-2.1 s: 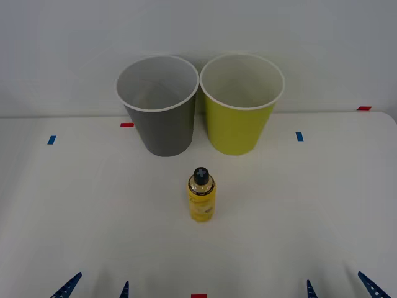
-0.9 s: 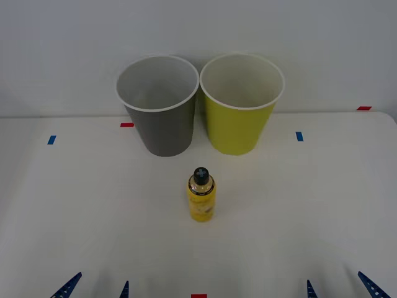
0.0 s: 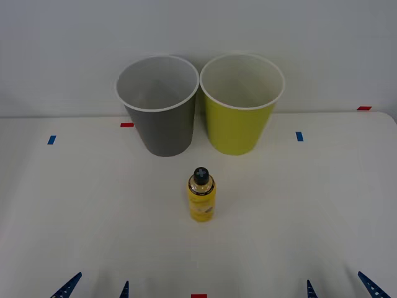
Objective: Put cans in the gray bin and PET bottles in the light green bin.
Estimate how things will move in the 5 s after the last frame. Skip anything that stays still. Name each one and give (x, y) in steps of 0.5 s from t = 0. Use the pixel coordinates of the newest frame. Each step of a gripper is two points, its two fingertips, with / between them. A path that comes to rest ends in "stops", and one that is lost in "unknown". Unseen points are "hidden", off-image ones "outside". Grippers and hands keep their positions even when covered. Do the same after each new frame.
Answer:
robot's left gripper: (126, 284)/(82, 275) (126, 284)/(82, 275) (126, 284)/(82, 275) (126, 284)/(82, 275) (126, 284)/(82, 275) (124, 271)/(80, 261) (154, 254)/(114, 235) (174, 243)/(139, 218) (191, 224)/(157, 199) (204, 220)/(170, 195) (215, 212)/(181, 188)

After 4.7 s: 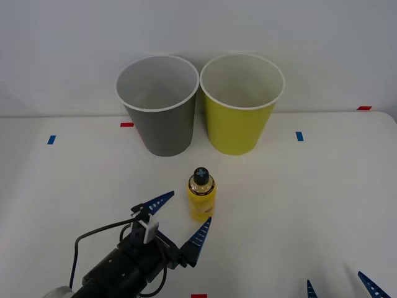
yellow PET bottle with black cap: (202, 196) (202, 196) (202, 196) (201, 196) (199, 196) (196, 194) (176, 168) (155, 141) (148, 105) (167, 60) (207, 29)
robot's left gripper: (209, 219)/(175, 194) (220, 208)/(186, 185) (232, 201)/(196, 179) (228, 194)/(194, 172) (220, 188)/(201, 176) (210, 186)/(203, 181) (195, 178)/(187, 173) (171, 150)/(163, 145) (156, 95)/(146, 90) (179, 49)/(169, 44) (222, 16)/(212, 11)

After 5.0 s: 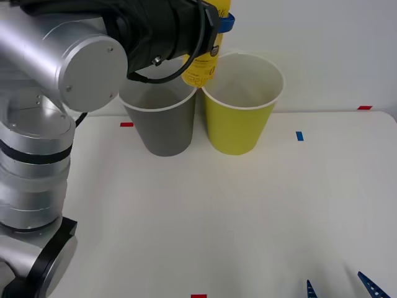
yellow PET bottle with black cap: (207, 29) (247, 25) (252, 26) (255, 29) (254, 29) (256, 30) (239, 89) (235, 108) (244, 113) (243, 107) (239, 115)
robot's left gripper: (222, 16)/(212, 11) (263, 12)/(253, 8) (281, 15)/(271, 11) (275, 20)/(265, 17) (268, 19)/(258, 15) (269, 22)/(259, 18) (288, 25)/(249, 12) (274, 14)/outside (238, 2)/outside (174, 48)/(126, 26) (144, 105)/(98, 86)

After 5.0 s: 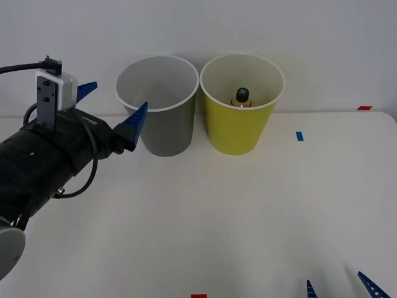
robot's left gripper: (144, 105)/(98, 86) (139, 141)/(94, 126) (136, 157)/(90, 145) (134, 186)/(89, 176) (137, 224)/(94, 213) (142, 245)/(101, 231) (139, 264)/(96, 250) (131, 268)/(87, 254) (129, 275)/(84, 264) stops

